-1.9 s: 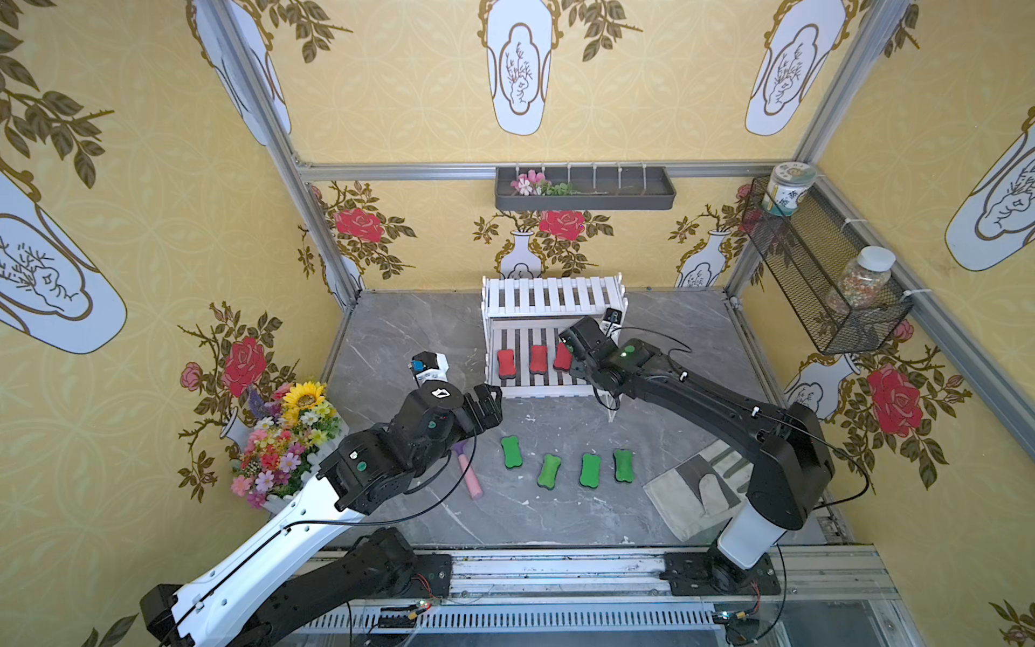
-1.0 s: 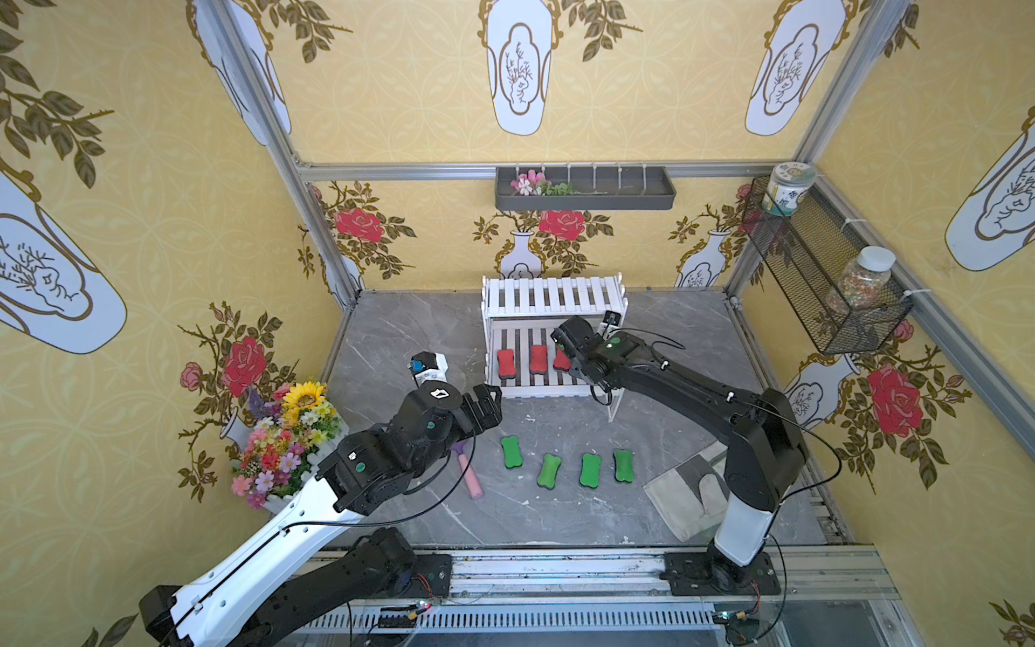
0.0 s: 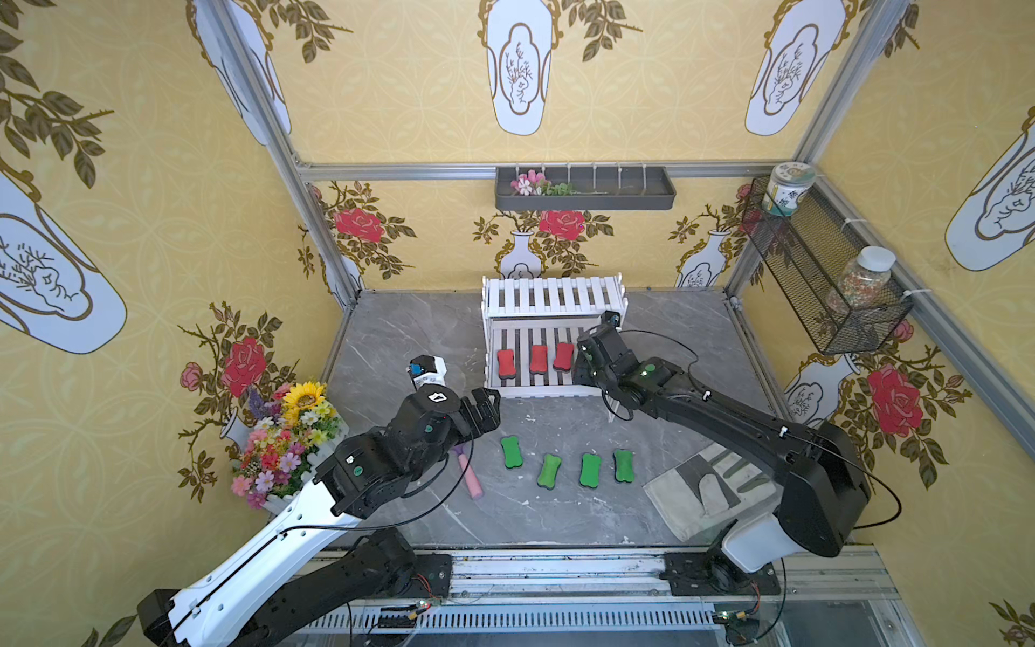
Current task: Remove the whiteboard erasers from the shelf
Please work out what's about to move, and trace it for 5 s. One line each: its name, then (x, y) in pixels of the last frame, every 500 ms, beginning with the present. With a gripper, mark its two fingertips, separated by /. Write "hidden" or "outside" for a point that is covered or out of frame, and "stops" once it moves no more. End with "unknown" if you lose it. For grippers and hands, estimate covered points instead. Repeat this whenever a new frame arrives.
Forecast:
robot's left gripper: (457, 409)/(499, 394) (443, 410)/(484, 393) (429, 405)/(471, 386) (429, 409)/(472, 390) (473, 407)/(515, 394) (536, 384)/(574, 380) (556, 363)/(587, 364) (561, 355)/(592, 360) (559, 349)/(588, 354) (552, 361)/(582, 368) (554, 356)/(586, 363)
robot's right gripper: (579, 360)/(594, 362) (539, 430)/(554, 424) (509, 509)/(521, 497) (502, 514)/(527, 490) (556, 448)/(584, 441) (614, 450)/(642, 453) (643, 454)/(671, 460) (644, 455)/(672, 460) (648, 455)/(676, 461) stops

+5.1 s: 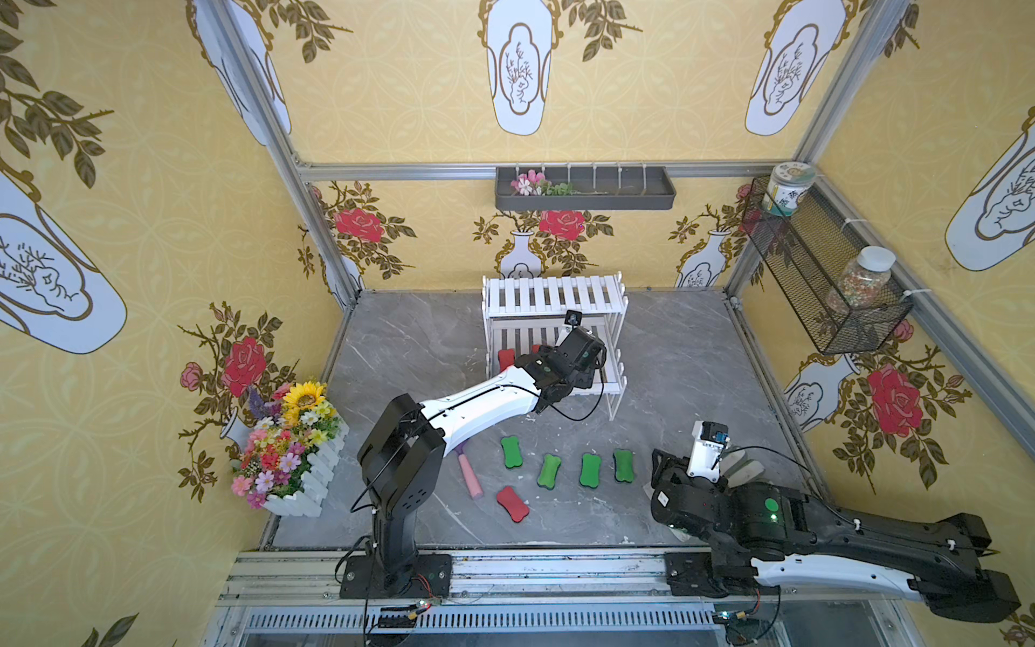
robot's left gripper: (554, 356)/(586, 362) (556, 359)/(585, 366) (560, 355)/(584, 360) (560, 354)/(589, 360) (554, 356)/(583, 361) (559, 358)/(580, 362) (559, 353)/(586, 358) (559, 357)/(582, 361) (559, 353)/(576, 355) (560, 399)/(579, 403) (541, 498)/(561, 506)

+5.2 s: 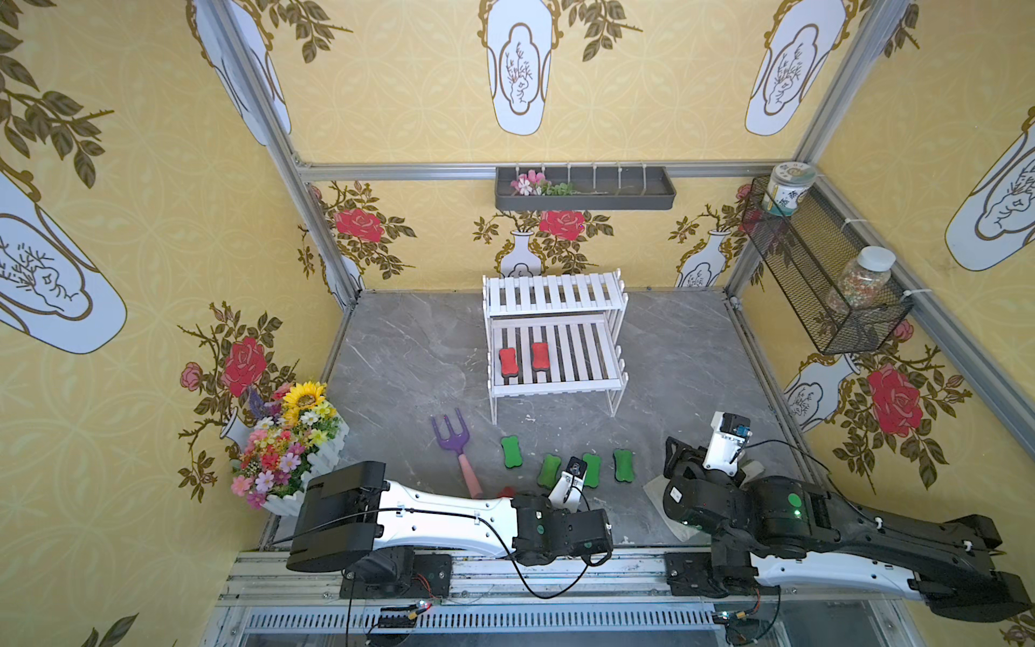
red whiteboard eraser: (540, 356) (540, 356) (540, 356) (540, 356) (540, 356) hidden hidden hidden hidden (582, 443) (607, 495)
robot's left gripper: (556, 508)/(575, 518) (557, 521)/(576, 534) (551, 492)/(584, 510) (499, 440)/(546, 441) (465, 443)/(512, 438) stops
robot's right gripper: (667, 441)/(697, 449) (671, 440)/(701, 448) (656, 435)/(688, 443) (565, 402)/(597, 403) (525, 367)/(556, 368) (525, 360)/(552, 360) (530, 358)/(551, 358) (532, 358)/(545, 358) (535, 369)/(549, 368) (581, 455)/(596, 454) (603, 505)/(618, 503)

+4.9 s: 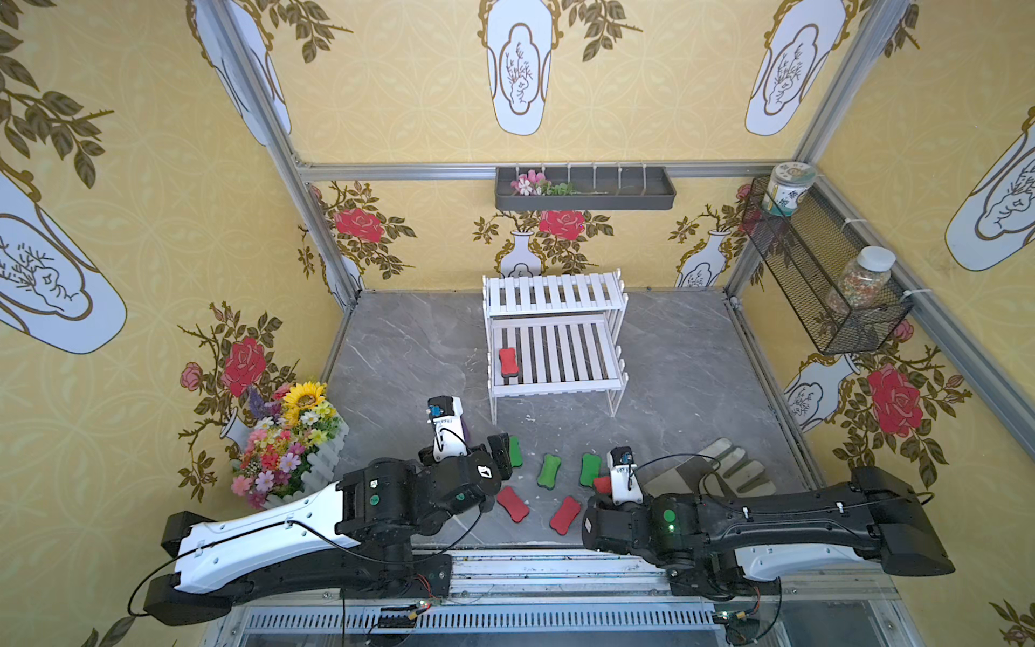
robot's left gripper: (460, 446)/(508, 438) (460, 443)/(507, 435) (463, 442)/(511, 434) (469, 433)/(515, 424) (499, 381)/(537, 376) (505, 375)/(536, 374) (500, 370)/(526, 368) (499, 372)/(525, 370) (497, 369)/(524, 366) (505, 366)/(525, 365) (511, 362)/(527, 360)
robot's right gripper: (599, 499)/(613, 498) (610, 513)/(625, 512) (596, 496)/(610, 496) (587, 492)/(617, 490) (596, 479)/(624, 478) (606, 479)/(634, 479) (613, 478)/(641, 478) (620, 476)/(648, 477) stops

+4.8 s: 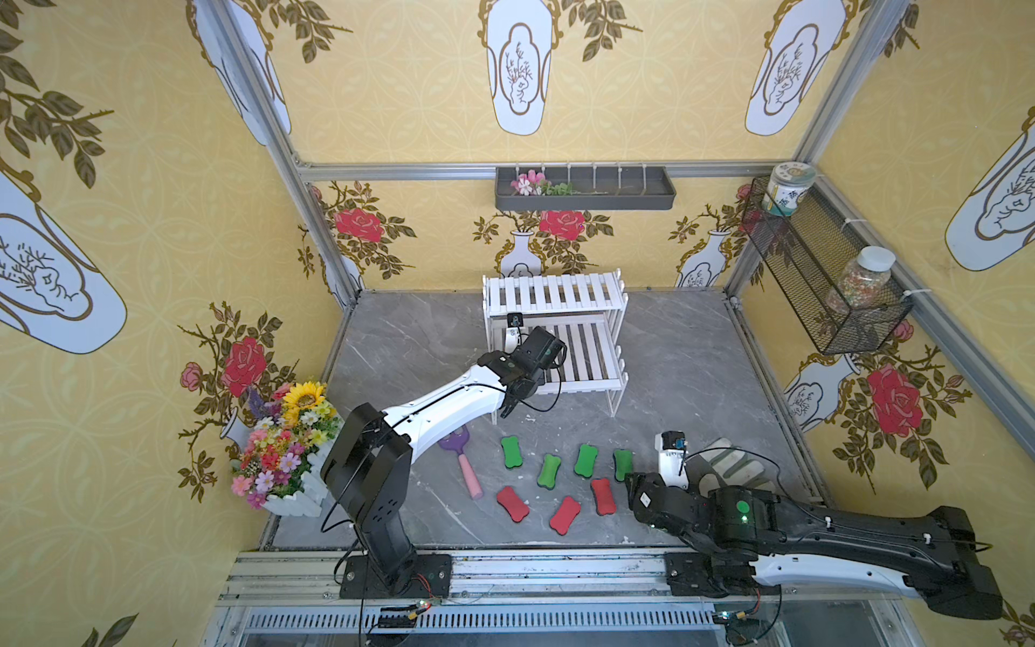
robot's left gripper: (509, 364)/(525, 362) (517, 375)/(533, 374) (514, 434)/(532, 434) (479, 471)/(495, 466) (490, 459)/(505, 454) (484, 466)/(500, 461) (472, 462)/(510, 449) (460, 436)/(501, 418) (448, 375)/(494, 362) (442, 366)/(489, 353) (435, 354)/(483, 346)
robot's right gripper: (625, 478)/(654, 479) (626, 475)/(655, 477) (627, 473)/(656, 475) (626, 470)/(655, 473) (629, 470)/(658, 473) (632, 469)/(661, 472) (626, 466)/(666, 470) (627, 442)/(675, 449) (660, 414)/(711, 430) (592, 412)/(636, 407) (633, 347)/(676, 354)

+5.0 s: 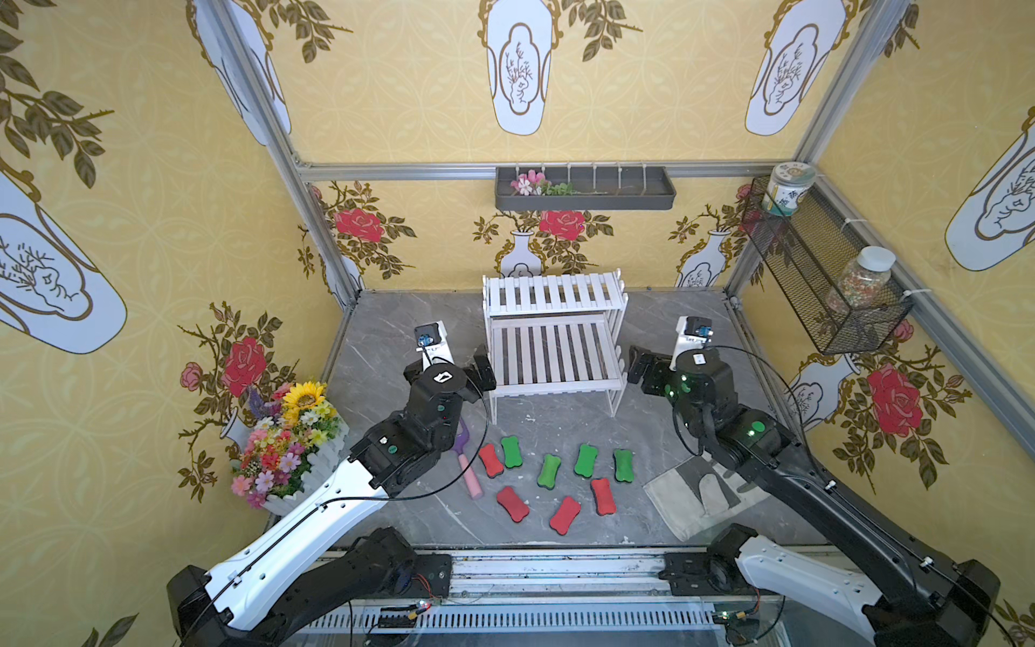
robot's left gripper: (435, 354)/(483, 346) (389, 343)/(435, 334) (388, 368)/(429, 360) (386, 366)/(429, 358) (386, 378)/(427, 370) (377, 399)/(418, 387) stops
robot's right gripper: (633, 347)/(676, 354) (668, 343)/(708, 358) (668, 349)/(708, 364) (669, 352)/(710, 366) (671, 354)/(712, 368) (666, 358)/(707, 371) (679, 357)/(722, 373) (684, 391)/(728, 400) (675, 388)/(716, 395) stops

